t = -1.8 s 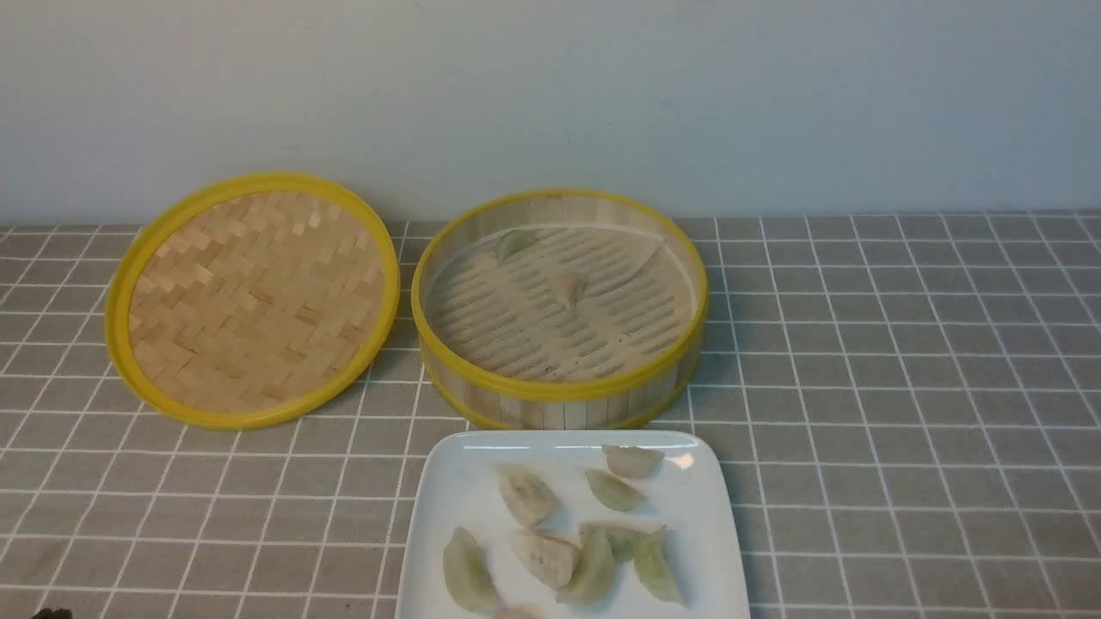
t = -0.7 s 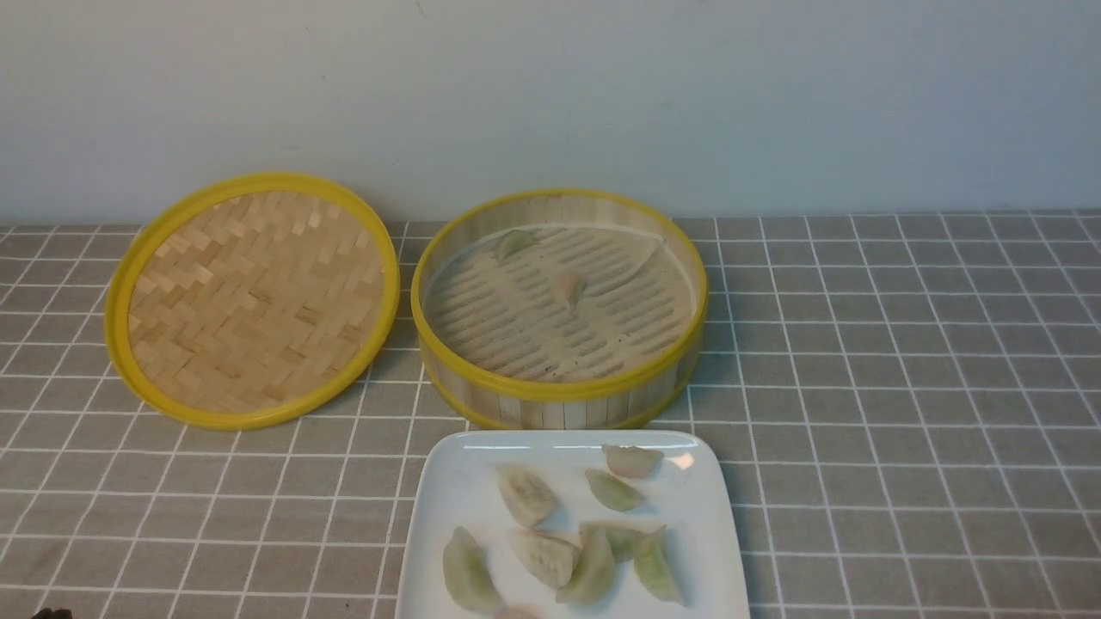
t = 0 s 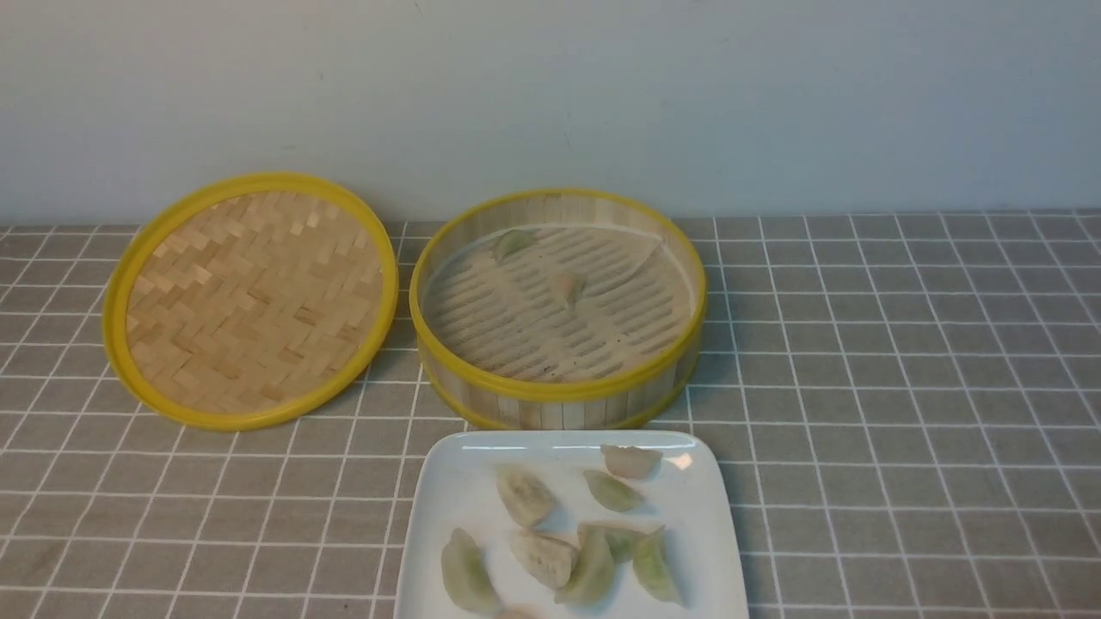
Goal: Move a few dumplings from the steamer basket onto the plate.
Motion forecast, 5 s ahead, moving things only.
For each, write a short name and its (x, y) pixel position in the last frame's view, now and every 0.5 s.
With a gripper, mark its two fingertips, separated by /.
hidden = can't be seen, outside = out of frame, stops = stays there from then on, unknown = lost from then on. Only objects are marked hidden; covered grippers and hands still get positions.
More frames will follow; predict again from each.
robot's left gripper: outside outside (289, 265)/(289, 265) (486, 207)/(486, 207) (529, 234)/(531, 235) (510, 229)/(532, 237) (523, 241)/(544, 251) (529, 259)/(542, 265) (489, 75)/(507, 81) (463, 410)/(482, 416) (512, 508)/(529, 518)

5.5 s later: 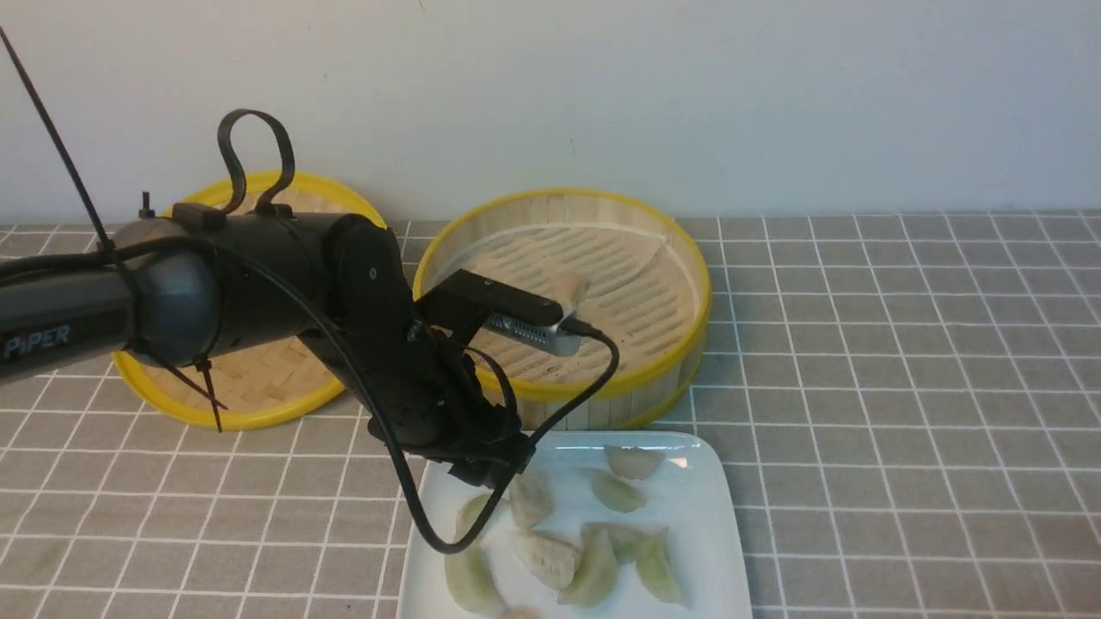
pale pink dumpling: (569, 289) (569, 289) hidden hidden hidden hidden hidden (619, 602) stops
robot's left gripper: (464, 469)/(514, 490) (551, 214)/(597, 221) (558, 291)/(598, 300) (554, 297)/(571, 301) (619, 386)/(638, 394) outside (636, 617)/outside (641, 456)/(641, 456) (495, 268)/(495, 268) (206, 318)/(206, 318) (69, 377)/(69, 377)

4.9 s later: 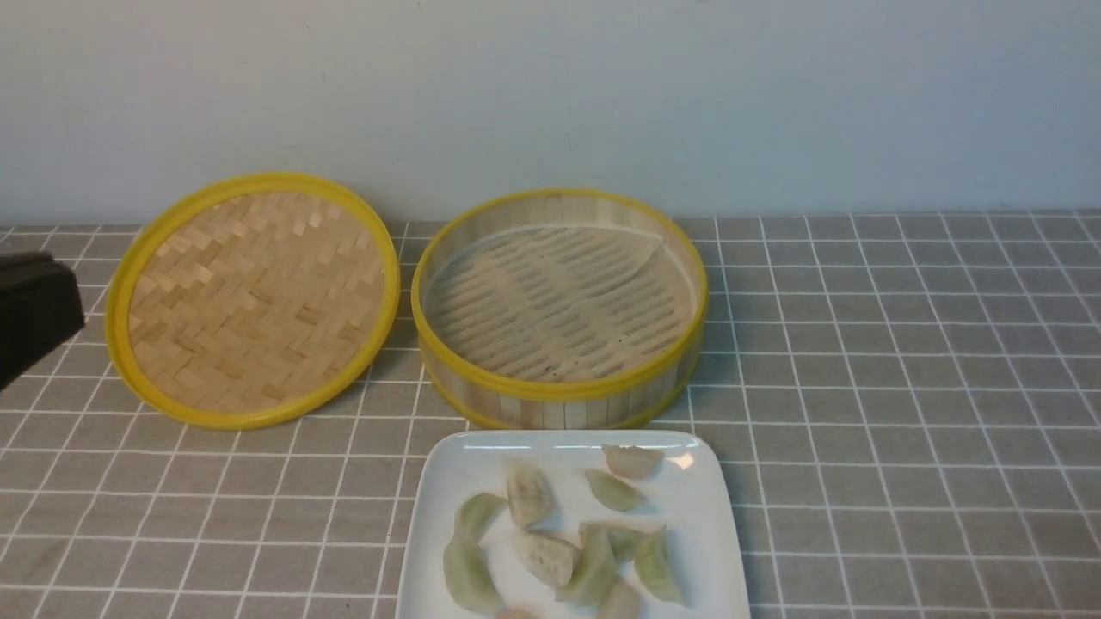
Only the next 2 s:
robot's left gripper: (95, 328)/(95, 328) (38, 606)/(38, 606) outside stops

